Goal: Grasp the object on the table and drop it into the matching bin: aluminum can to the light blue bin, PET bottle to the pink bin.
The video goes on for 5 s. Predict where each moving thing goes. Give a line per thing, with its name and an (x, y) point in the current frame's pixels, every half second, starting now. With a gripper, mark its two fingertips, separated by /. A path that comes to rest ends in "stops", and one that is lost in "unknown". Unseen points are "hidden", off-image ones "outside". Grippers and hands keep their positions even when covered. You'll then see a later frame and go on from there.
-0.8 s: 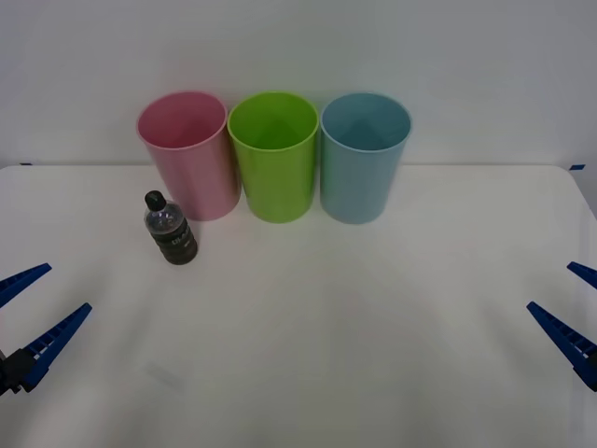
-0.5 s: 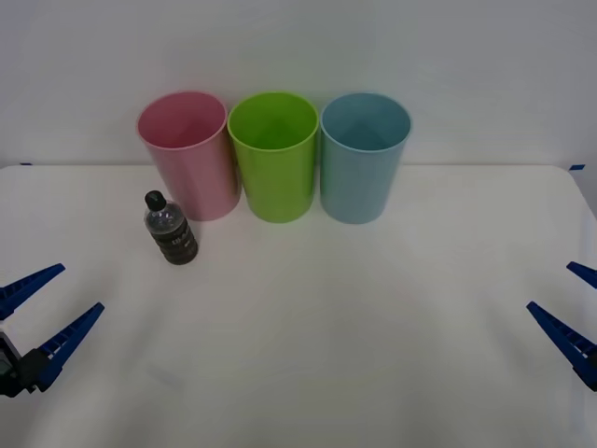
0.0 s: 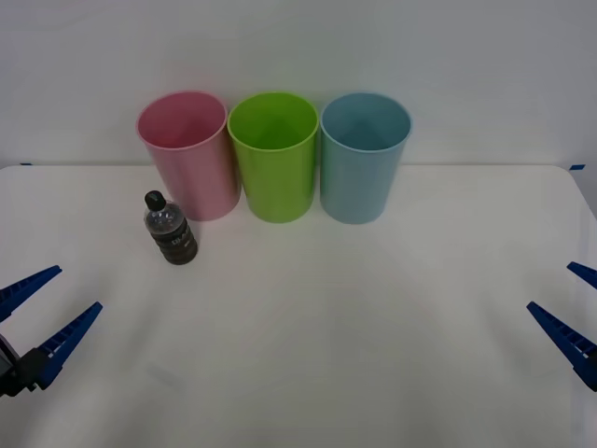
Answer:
PET bottle with black cap: (171, 230) (171, 230) (171, 230) (171, 230) (171, 230) (171, 230) (171, 230) (168, 230) (158, 231) (149, 232) (125, 227)
left gripper: (60, 268)/(101, 304) (50, 278)/(98, 305) (72, 268)/(121, 292) (97, 256)/(145, 277) (121, 245)/(169, 262) (137, 231)/(184, 249) (151, 217)/(197, 234) (156, 213)/(199, 229) (150, 215)/(187, 229) (144, 218)/(174, 229) (123, 211)/(150, 221)

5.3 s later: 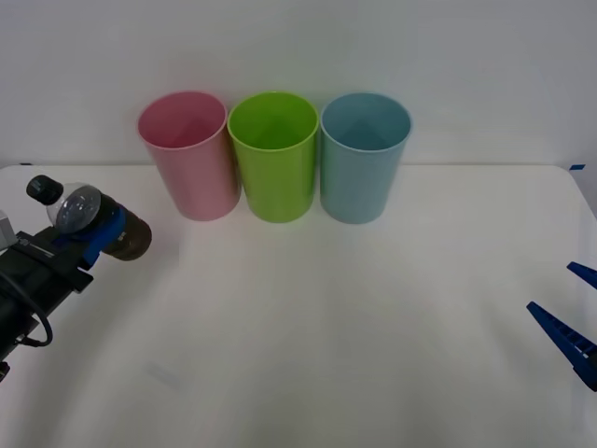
PET bottle with black cap: (93, 218) (77, 154) (77, 88) (114, 64) (143, 57) (165, 97) (186, 145) (207, 166) hidden hidden hidden
left gripper: (94, 198)/(122, 209) (81, 134)/(109, 145) (81, 69)/(108, 79) (116, 46)/(142, 54) (141, 42)/(167, 48) (140, 49)/(176, 54) (135, 57)/(182, 61) (105, 86)/(155, 90) (54, 144)/(105, 157) (22, 202)/(69, 225) (0, 255)/(39, 287)

